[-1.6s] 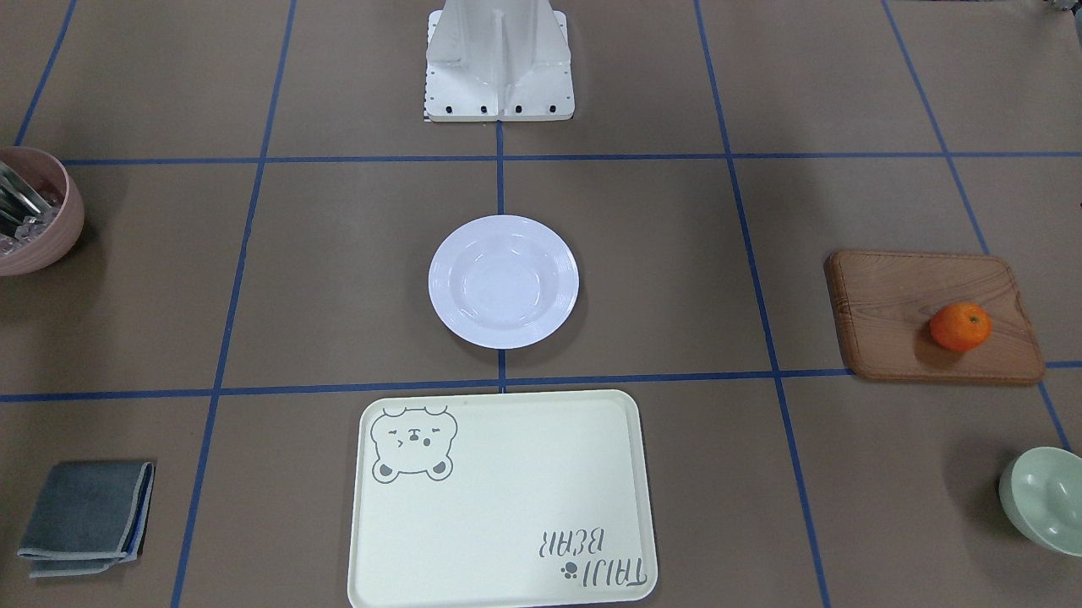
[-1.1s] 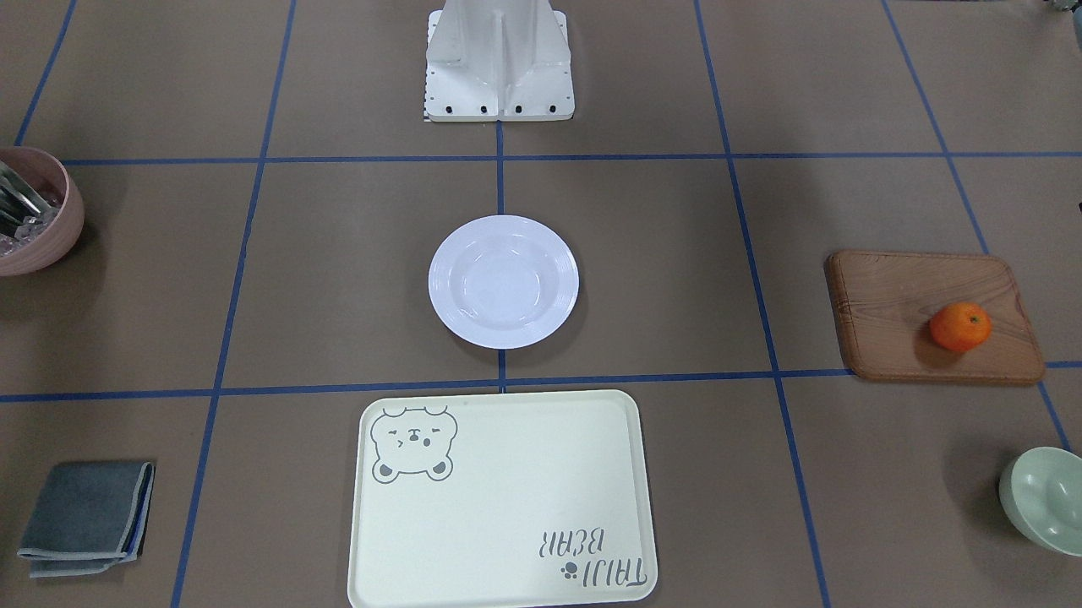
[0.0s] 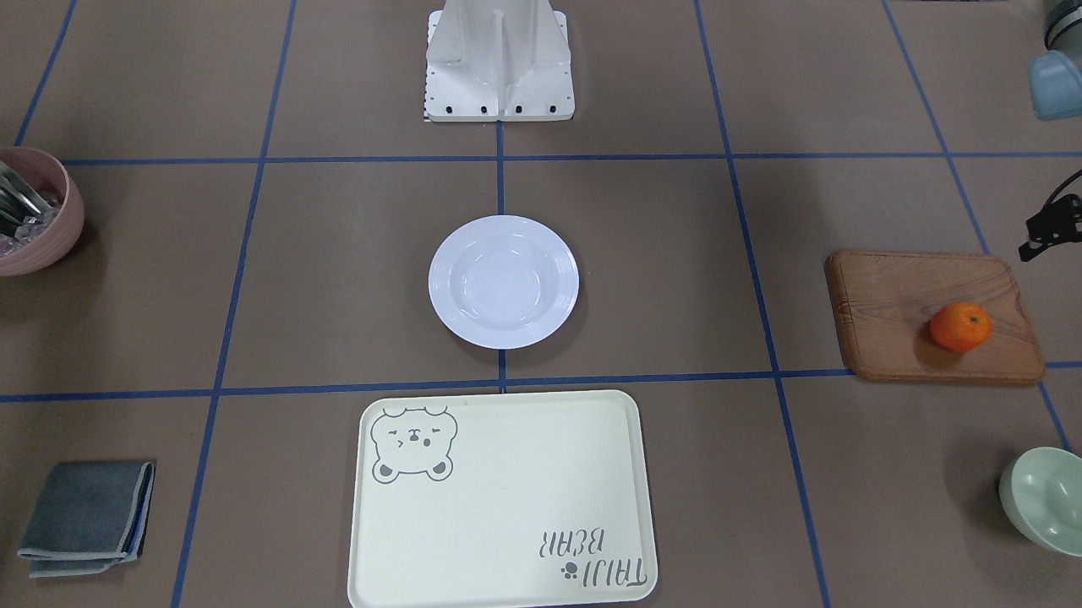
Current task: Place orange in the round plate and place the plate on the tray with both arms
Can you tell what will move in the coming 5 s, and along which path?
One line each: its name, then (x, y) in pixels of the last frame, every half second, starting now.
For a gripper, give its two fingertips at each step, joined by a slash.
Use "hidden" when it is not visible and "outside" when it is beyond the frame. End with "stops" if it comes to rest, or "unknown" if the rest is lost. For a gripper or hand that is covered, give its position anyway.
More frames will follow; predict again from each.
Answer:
orange: (959, 328) (959, 328) (959, 328) (959, 328) (959, 328) (961, 329) (962, 329) (945, 325) (926, 320) (787, 308) (623, 296)
robot's left gripper: outside/(1027, 256) (1051, 289)/(987, 283) (1032, 316)/(968, 309) (1017, 326)/(954, 319) (1011, 329)/(950, 324) (1005, 329)/(944, 324) (999, 335)/(940, 329) (982, 337)/(931, 334) (946, 331)/(902, 327) (847, 318)/(800, 320) (646, 290)/(600, 298)

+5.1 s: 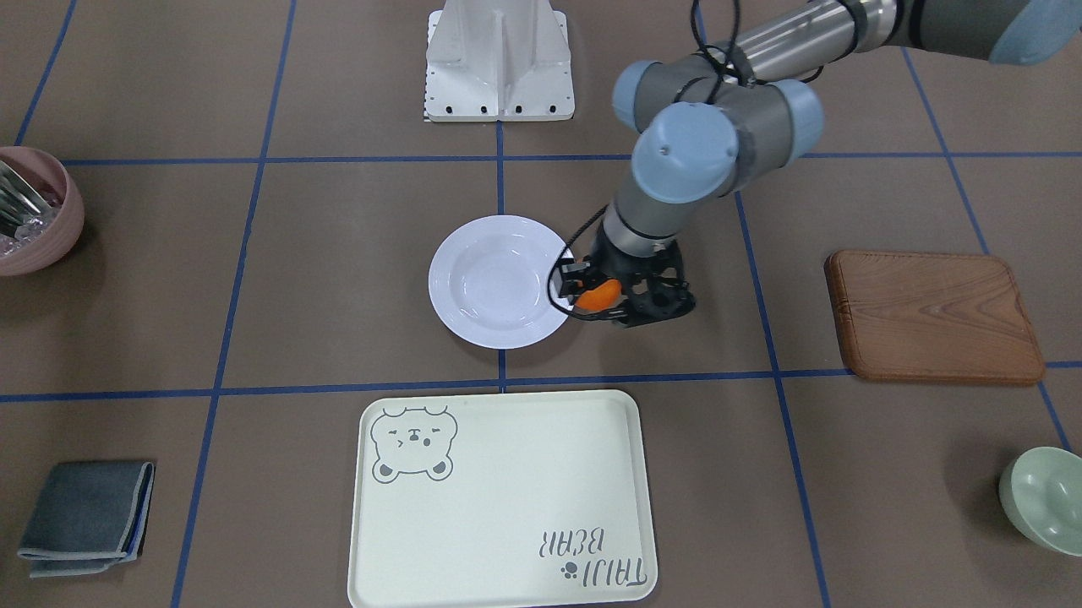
orange: (598, 294) (528, 284) (502, 283) stops
robot's left gripper: (622, 289)/(576, 298) (536, 279)/(490, 288) (533, 274)/(489, 283) (534, 283)/(490, 292) (531, 283)/(488, 292) (532, 282)/(483, 291) (559, 283)/(500, 294) (666, 285)/(605, 292) (793, 303)/(729, 306) (868, 315)/(802, 316) (873, 316)/(807, 317)
robot's right gripper: outside outside outside outside outside outside (1, 282)/outside (148, 302)/(72, 319) (312, 282)/(253, 293) (410, 253)/(363, 266) (429, 258)/(396, 273)

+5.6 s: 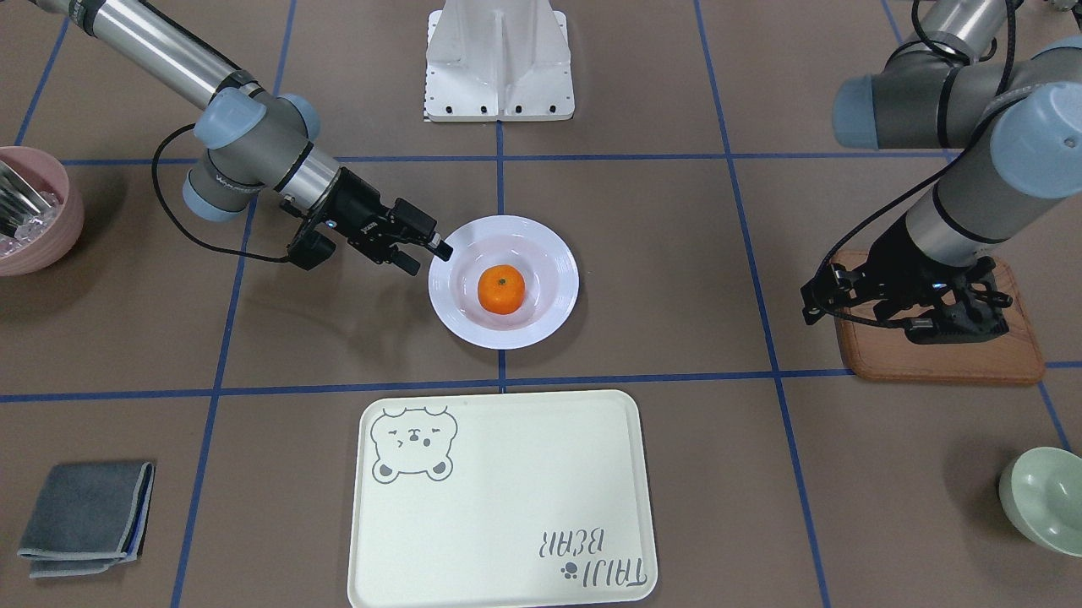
orange: (500, 289) (500, 289) (500, 289) (505, 289) (510, 290) (516, 291) (516, 292) (516, 293) (522, 328) (532, 386) (523, 439)
white round plate: (502, 280) (502, 280) (502, 280) (507, 281) (512, 283) (517, 284) (517, 284) (516, 284) (518, 315) (523, 366) (514, 416)
robot's left gripper: (875, 316)/(809, 317) (880, 316)/(814, 317) (884, 314)/(818, 316) (885, 308)/(818, 310) (886, 307)/(819, 309) (887, 307)/(820, 309) (887, 305)/(820, 307) (887, 305)/(820, 306) (887, 298)/(819, 300) (899, 288)/(829, 290) (917, 283)/(846, 286)
robot's right gripper: (449, 256)/(419, 270) (456, 257)/(426, 271) (463, 258)/(433, 270) (468, 257)/(438, 270) (467, 263)/(447, 271) (462, 267)/(459, 268) (464, 262)/(462, 263) (463, 261)/(462, 262) (462, 265)/(461, 266) (469, 307)/(469, 308) (466, 375)/(466, 375)

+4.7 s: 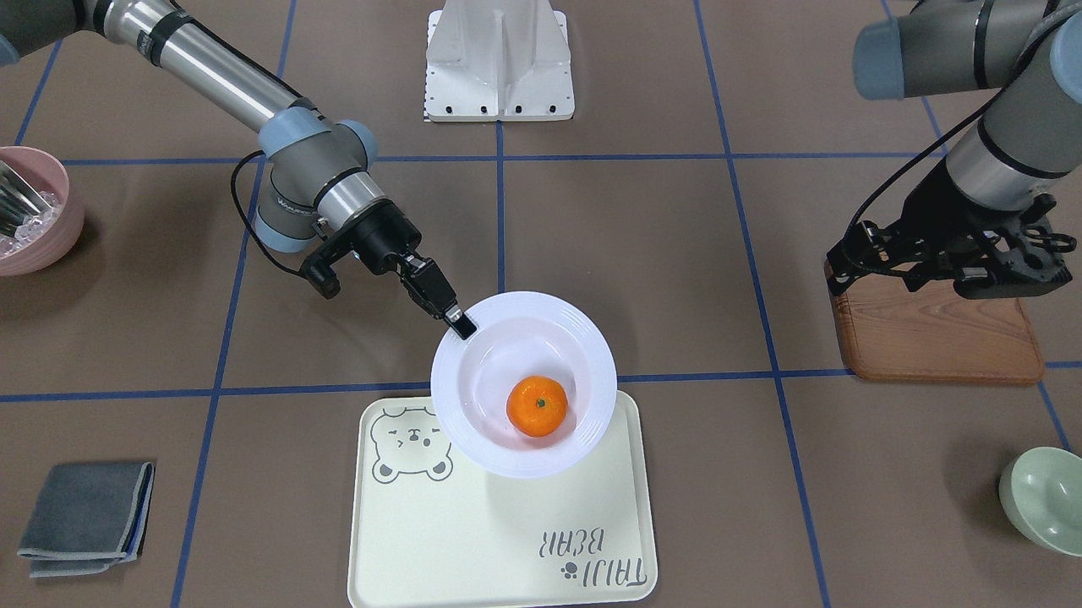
orange: (536, 405) (517, 455) (497, 504) (493, 515) stops
white round plate: (524, 383) (509, 432) (493, 480) (491, 491) stops
robot's left gripper: (905, 286)/(835, 288) (925, 278)/(853, 281) (931, 272)/(859, 275) (930, 273)/(859, 275) (930, 273)/(858, 275) (930, 273)/(858, 276) (931, 273)/(859, 276) (933, 275)/(861, 278) (978, 286)/(900, 282) outside/(1014, 276) outside/(1033, 254)
robot's right gripper: (471, 332)/(471, 332) (464, 390)/(464, 390) (458, 422)/(457, 422) (460, 429)/(459, 428) (463, 397)/(457, 392) (448, 318)/(440, 320) (399, 309)/(366, 324) (274, 368)/(216, 386) (63, 380)/outside outside outside

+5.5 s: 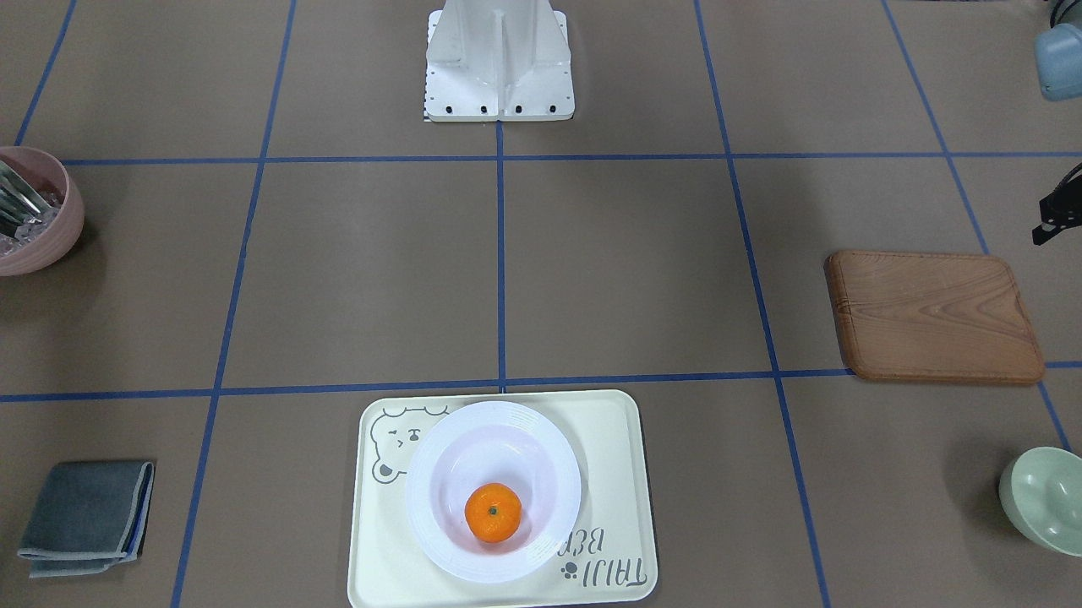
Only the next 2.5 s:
robot's left gripper: outside/(1041, 239) outside/(1062, 240) stops

